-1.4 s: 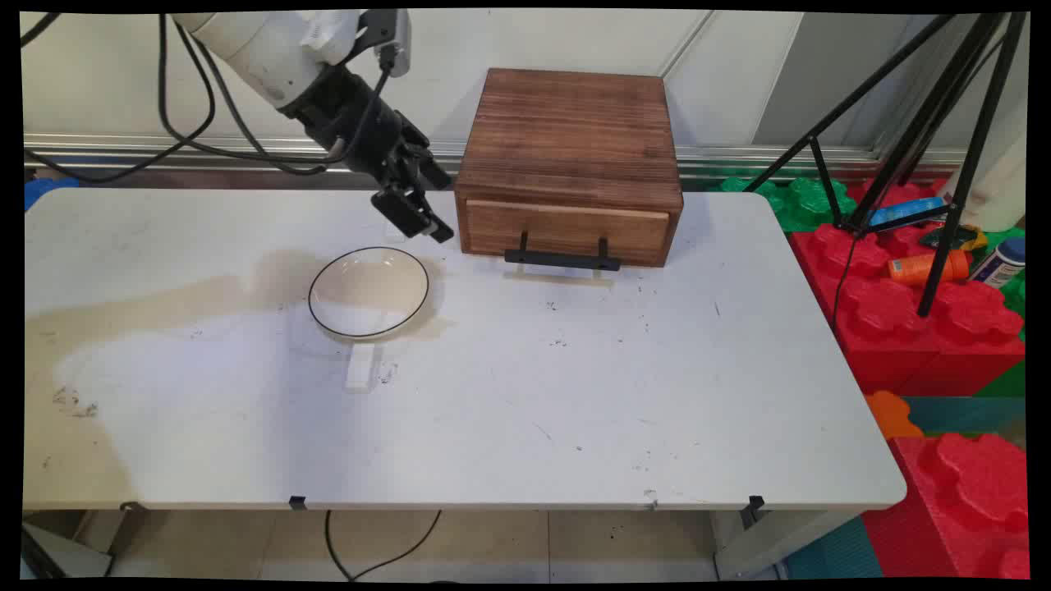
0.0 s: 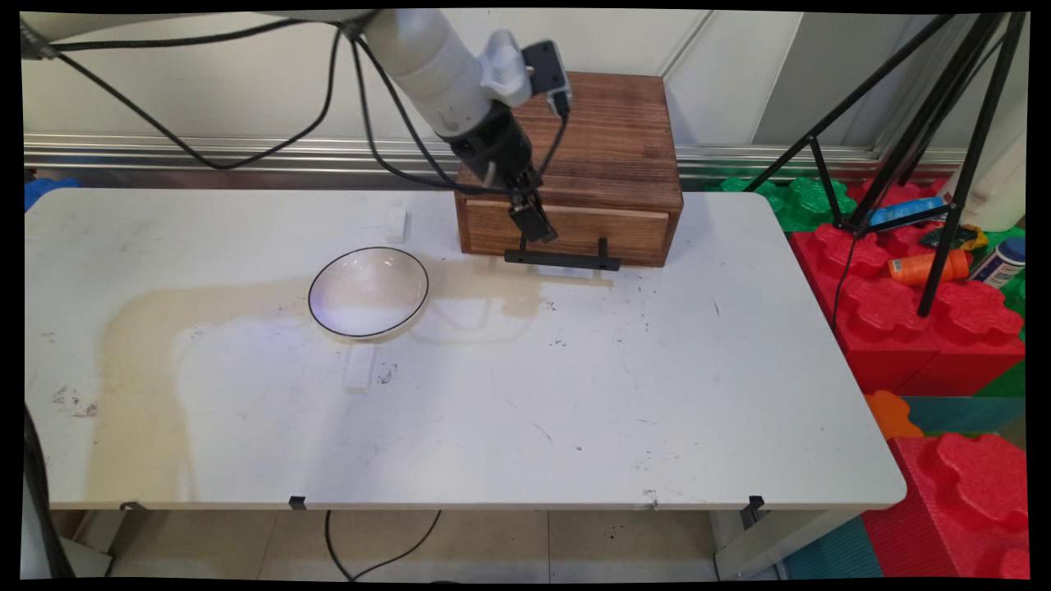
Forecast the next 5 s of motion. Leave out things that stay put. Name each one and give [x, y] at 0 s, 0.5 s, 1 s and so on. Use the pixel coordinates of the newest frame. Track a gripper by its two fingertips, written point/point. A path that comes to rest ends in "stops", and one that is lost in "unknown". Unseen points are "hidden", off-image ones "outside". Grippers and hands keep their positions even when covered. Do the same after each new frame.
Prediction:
wooden drawer with black handle: [570, 184] [570, 184] [570, 184] [570, 184] [570, 187] [569, 199] [568, 212] [567, 231] [566, 251] [565, 270] [564, 289]
black robot gripper: [549, 240]/[539, 195] [553, 262]/[543, 217] [557, 283]/[548, 239] [559, 300]/[551, 255] [559, 313]/[551, 267] [554, 329]/[547, 282] [549, 346]/[542, 297] [541, 376]/[536, 325] [532, 408]/[529, 355] [524, 440]/[522, 384] [519, 469]/[517, 410]

